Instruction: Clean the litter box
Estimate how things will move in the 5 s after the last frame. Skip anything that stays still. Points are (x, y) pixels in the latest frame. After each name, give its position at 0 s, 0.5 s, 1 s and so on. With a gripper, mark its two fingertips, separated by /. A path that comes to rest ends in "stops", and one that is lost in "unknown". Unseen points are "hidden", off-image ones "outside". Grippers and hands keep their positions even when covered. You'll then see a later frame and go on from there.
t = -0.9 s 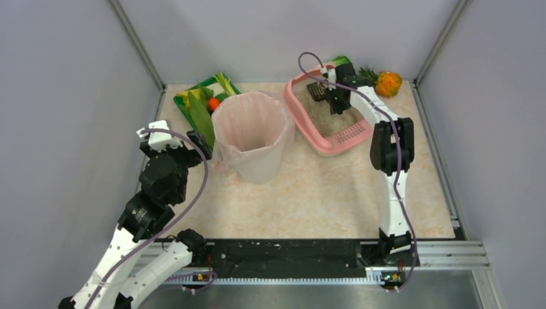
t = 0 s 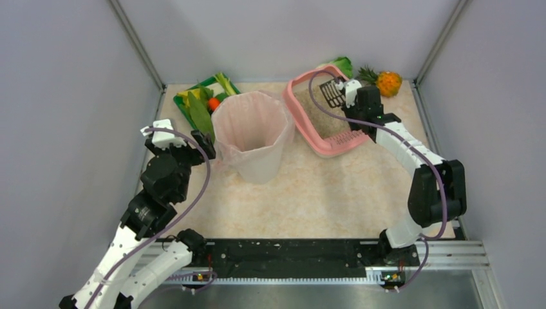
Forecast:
black slotted litter scoop: (339, 97) (341, 89) (343, 77) (322, 64) (272, 89) (259, 109) (254, 113) (252, 106) (256, 116) (257, 111) (261, 110)
robot's left gripper: (180, 138)/(208, 132) (181, 138)/(209, 133) (182, 139)/(210, 134) (181, 141)/(208, 136) (180, 146)/(207, 140) (178, 147)/(205, 141) (170, 152)/(197, 144) (165, 157)/(191, 148) (165, 157)/(191, 148) (169, 156)/(195, 148) (172, 153)/(199, 145)
robot's right gripper: (350, 121)/(354, 119) (352, 121)/(357, 119) (355, 104)/(361, 102) (339, 91)/(344, 87) (302, 107)/(305, 102) (293, 119)/(294, 113) (287, 114)/(286, 109) (285, 104)/(283, 100) (290, 111)/(288, 107) (293, 106)/(291, 102) (296, 107)/(295, 104)

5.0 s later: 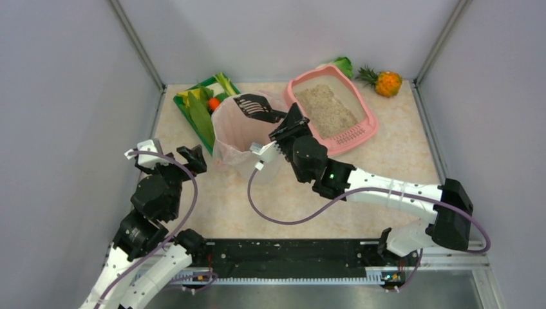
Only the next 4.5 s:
black slotted litter scoop: (261, 110) (256, 108) (262, 100) (292, 83) (334, 79) (334, 110) (331, 117) (331, 123) stops
robot's left gripper: (172, 153)/(199, 145) (172, 152)/(199, 144) (174, 150)/(201, 143) (177, 148)/(204, 141) (181, 147)/(208, 141) (183, 150)/(210, 143) (182, 151)/(209, 144) (184, 151)/(211, 144) (163, 147)/(191, 136) (147, 154)/(177, 142)
robot's right gripper: (296, 107)/(294, 103) (291, 104)/(290, 100) (295, 97)/(296, 92) (318, 103)/(321, 97) (354, 104)/(360, 101) (344, 131)/(348, 129) (341, 135)/(345, 133) (337, 135)/(347, 132) (346, 116)/(374, 110) (414, 119)/(452, 128)

